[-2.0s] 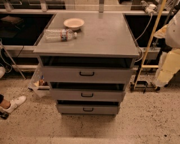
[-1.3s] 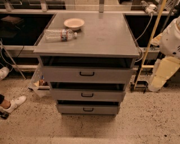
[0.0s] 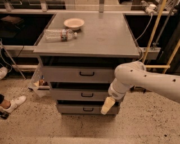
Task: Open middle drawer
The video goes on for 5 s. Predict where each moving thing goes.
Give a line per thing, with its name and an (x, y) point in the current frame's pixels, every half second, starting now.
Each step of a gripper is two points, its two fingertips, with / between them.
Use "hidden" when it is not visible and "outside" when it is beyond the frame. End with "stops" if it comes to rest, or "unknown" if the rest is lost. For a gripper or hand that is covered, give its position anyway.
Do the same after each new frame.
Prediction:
robot gripper: (116, 79)/(103, 113) (115, 79)/(103, 114) (114, 79)/(105, 113) (112, 80)/(106, 111) (111, 80)/(103, 110) (109, 81)/(99, 109) (109, 81)/(99, 109) (105, 85)/(95, 110) (103, 86)/(93, 110) (102, 87)/(92, 108) (101, 87)/(92, 105)

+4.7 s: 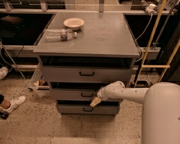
gray drawer with black handle: (87, 93) (87, 93) (87, 93) (87, 93) (87, 94) (87, 94) (87, 95) (87, 96) (87, 97) (87, 98) (87, 99)
robot gripper: (102, 87)/(91, 106) (101, 87)/(92, 104) (100, 89)/(93, 101) (98, 91)/(94, 98) (97, 92)/(94, 97) (97, 92)/(94, 98) (97, 94)/(94, 99) (96, 96)/(94, 101) (96, 97)/(94, 102) (96, 99)/(94, 105) (96, 101)/(94, 107)

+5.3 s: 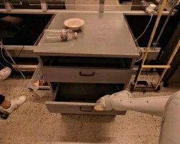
gray drawer with black handle: (87, 99) (86, 99) (86, 99) (86, 100) (87, 100) (87, 100) (86, 101) (86, 101) (86, 102) stops
robot gripper: (96, 102)/(94, 107) (97, 102)/(95, 107) (97, 103)/(95, 108) (97, 103)/(95, 108) (98, 103)/(96, 108) (99, 103)/(97, 108) (98, 105)/(96, 111) (98, 106)/(96, 111) (98, 108)/(96, 113) (98, 109)/(96, 114) (98, 110)/(96, 116)

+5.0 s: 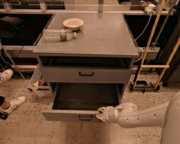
gray drawer with black handle: (86, 104) (86, 104) (85, 105) (85, 107) (85, 107) (85, 109) stops
robot gripper: (98, 110)/(96, 116) (98, 112)/(96, 118) (99, 113)/(96, 120) (99, 116)/(96, 123) (99, 117)/(96, 124) (99, 120)/(97, 127) (99, 122)/(97, 129) (99, 122)/(97, 130) (99, 122)/(97, 130) (102, 118)/(98, 137) (105, 114)/(98, 143)

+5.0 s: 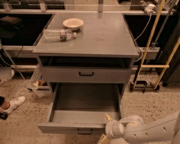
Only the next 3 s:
robot gripper: (105, 114)/(98, 143) (109, 114)/(102, 143) (120, 116)/(112, 143) (130, 118)/(118, 143) (133, 118)/(120, 143) (133, 107)/(113, 139) (130, 87)/(107, 123)

